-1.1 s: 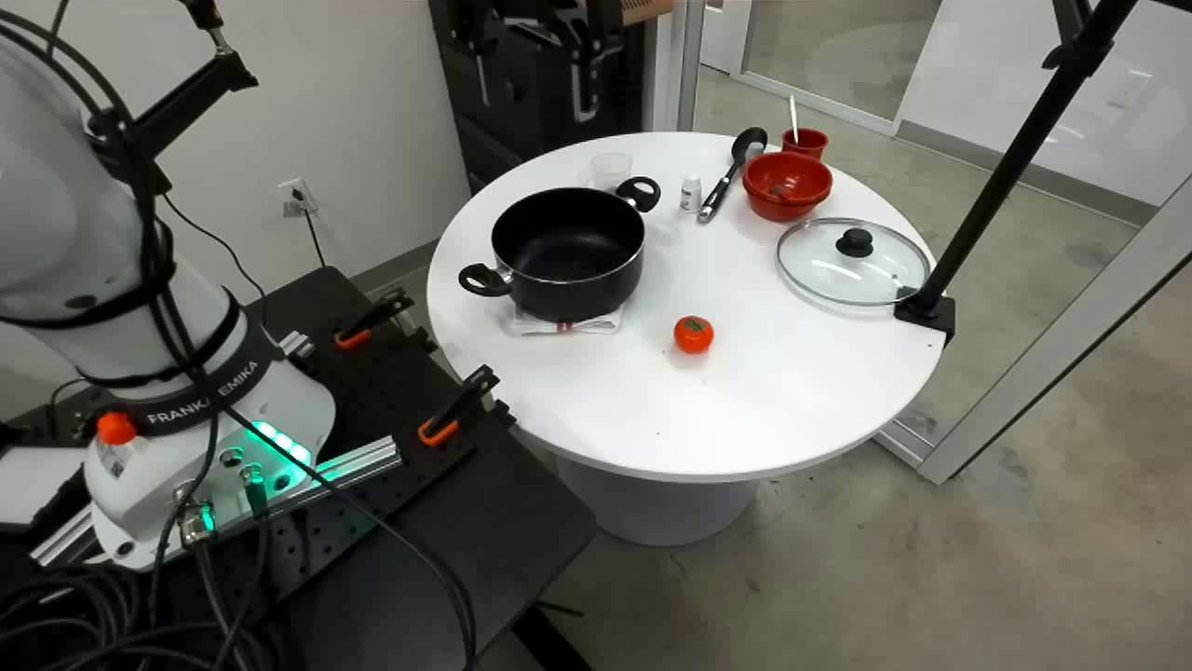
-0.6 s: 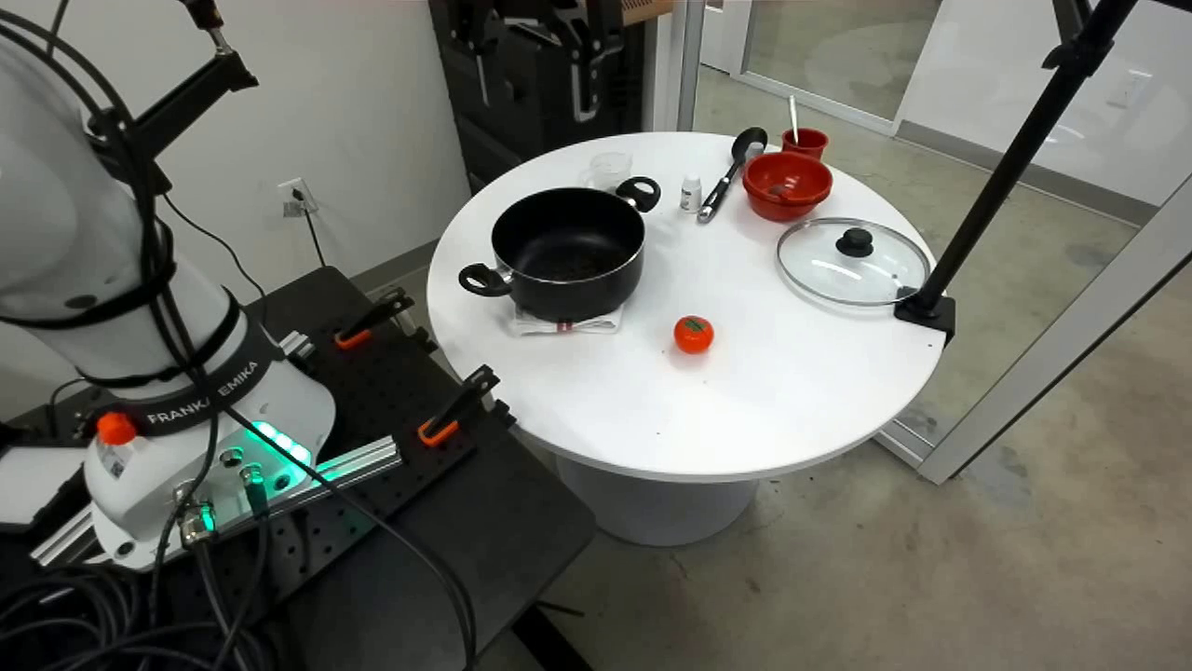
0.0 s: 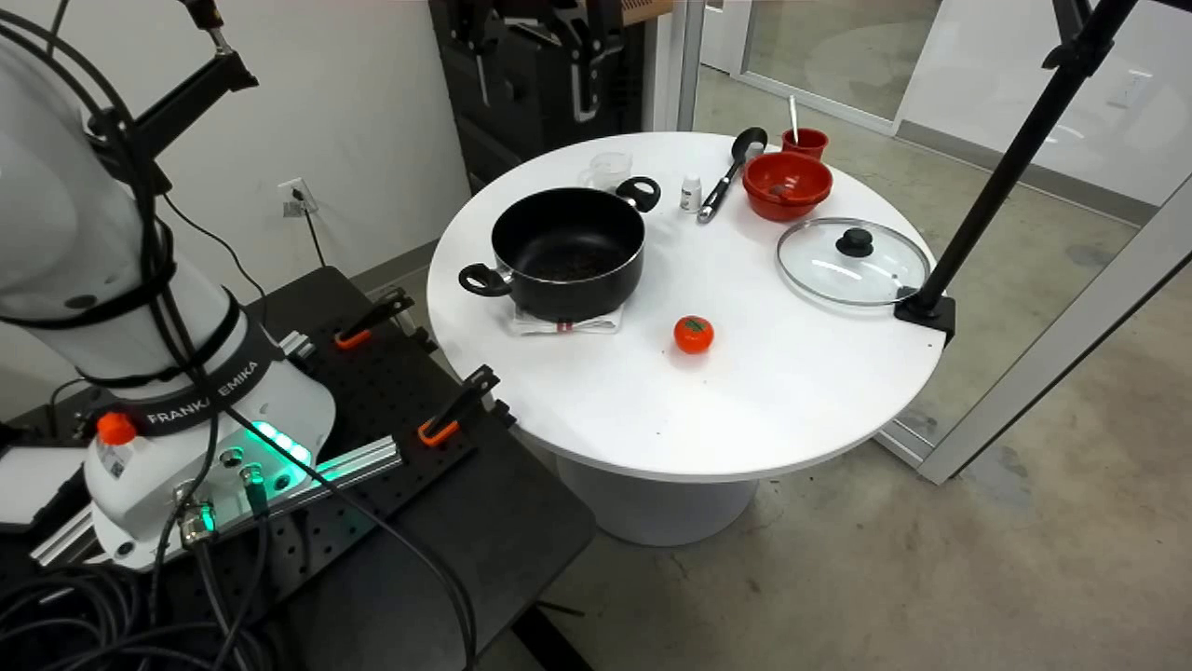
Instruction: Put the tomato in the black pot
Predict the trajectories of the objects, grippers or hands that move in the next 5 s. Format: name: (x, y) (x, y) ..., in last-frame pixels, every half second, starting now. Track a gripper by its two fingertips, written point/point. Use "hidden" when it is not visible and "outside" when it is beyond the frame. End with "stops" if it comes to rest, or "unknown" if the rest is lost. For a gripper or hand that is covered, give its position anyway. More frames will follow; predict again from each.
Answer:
gripper: (581, 119)/(500, 106) (653, 94)/(582, 78) (745, 159)/(689, 138) (763, 246)/(716, 220) (728, 298)/(690, 265) (706, 308)/(666, 275) (705, 309)/(664, 276) (696, 324)/(662, 291) (715, 322)/(684, 290) (718, 351)/(690, 319) (705, 356)/(686, 334)

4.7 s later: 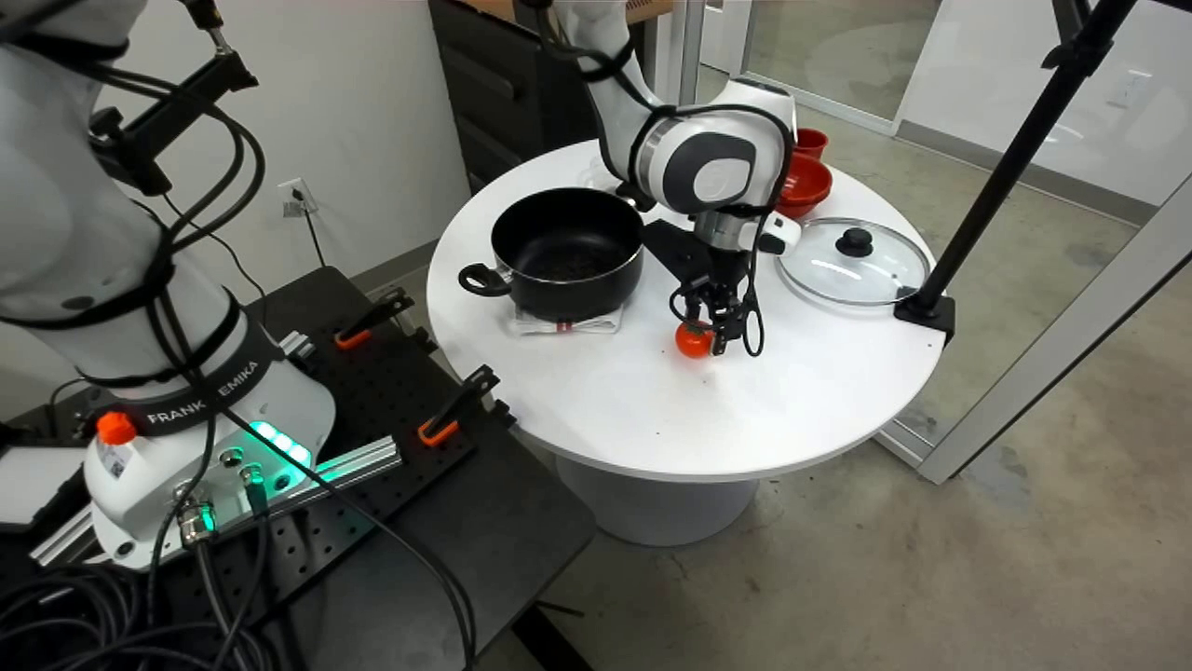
red tomato: (695, 339) (693, 302) (692, 265) (668, 238) (630, 218) (581, 233) (561, 267) (561, 281) stops
gripper: (714, 354)/(690, 327) (700, 357)/(682, 336) (704, 302)/(685, 283) (711, 222)/(690, 204) (666, 213)/(643, 196) (594, 242)/(569, 227) (580, 279)/(555, 264) (583, 295)/(558, 280) (585, 295)/(549, 274) (595, 258)/(560, 235) (615, 203)/(577, 180)

